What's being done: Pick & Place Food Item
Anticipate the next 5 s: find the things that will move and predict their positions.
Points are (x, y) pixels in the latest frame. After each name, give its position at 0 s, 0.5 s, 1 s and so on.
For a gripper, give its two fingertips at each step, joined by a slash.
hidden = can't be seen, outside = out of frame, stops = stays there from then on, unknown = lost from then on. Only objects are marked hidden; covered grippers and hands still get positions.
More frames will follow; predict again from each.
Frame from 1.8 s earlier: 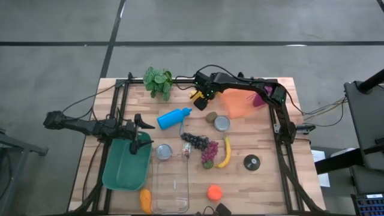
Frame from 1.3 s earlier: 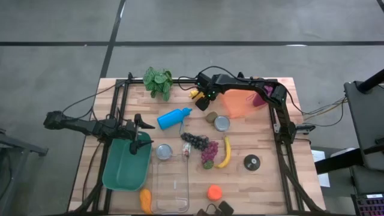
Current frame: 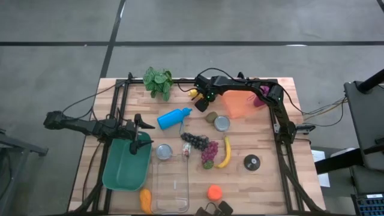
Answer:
robot's right gripper: (203, 104)/(208, 100) (205, 103)/(206, 102) (205, 102)/(205, 102) (204, 100)/(205, 100) (204, 95)/(204, 95) (203, 93)/(203, 93) (200, 97)/(201, 96) (197, 102)/(202, 98) stops

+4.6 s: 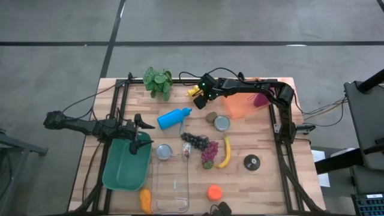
robot's right gripper: (199, 100)/(203, 96) (197, 101)/(202, 97) (198, 100)/(202, 96) (195, 105)/(199, 100) (198, 102)/(202, 98) (195, 103)/(200, 99) (195, 100)/(200, 96) (195, 104)/(199, 100) (196, 105)/(201, 102) stops

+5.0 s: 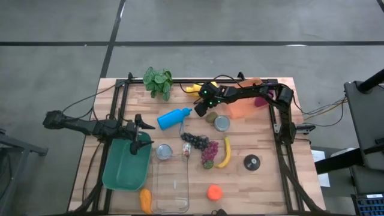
robot's right gripper: (197, 108)/(202, 104) (198, 113)/(202, 109) (205, 117)/(209, 114) (205, 119)/(209, 115) (206, 117)/(207, 116) (206, 115)/(206, 115) (204, 110)/(204, 110) (203, 106)/(203, 106) (205, 96)/(205, 96) (206, 91)/(206, 91) (210, 86)/(210, 85)

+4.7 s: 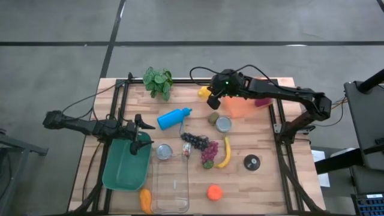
yellow bottle: (207, 92) (207, 94) (215, 89) (228, 84) (239, 80) (248, 77) (252, 78) (255, 79) stops
robot's right gripper: (208, 88)/(208, 88) (211, 83)/(211, 83) (220, 76)/(220, 76) (231, 71)/(231, 71) (244, 66)/(244, 66) (249, 64)/(249, 64) (253, 65)/(253, 65) (258, 64)/(258, 64) (261, 66)/(261, 66) (264, 65)/(264, 65) (264, 64)/(265, 64)

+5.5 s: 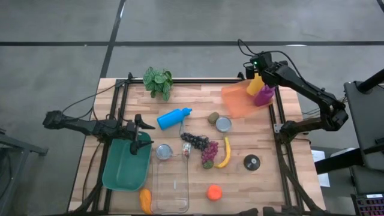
yellow bottle: (257, 81) (256, 83) (254, 85) (247, 91) (249, 89) (254, 83) (255, 81) stops
robot's right gripper: (264, 66)/(264, 66) (259, 68)/(259, 68) (254, 73)/(254, 73) (251, 78)/(251, 78) (253, 74)/(253, 74) (263, 68)/(263, 68) (261, 62)/(261, 62) (257, 65)/(257, 65) (255, 67)/(255, 67) (259, 66)/(259, 66) (263, 70)/(263, 70)

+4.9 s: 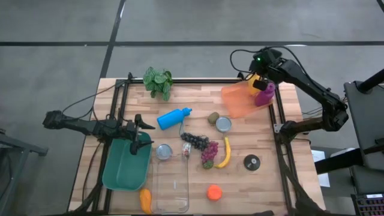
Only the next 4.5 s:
yellow bottle: (256, 80) (257, 82) (254, 84) (252, 87) stops
robot's right gripper: (262, 69)/(262, 69) (265, 74)/(265, 74) (262, 75)/(262, 75) (256, 79)/(256, 79) (253, 84)/(253, 84) stops

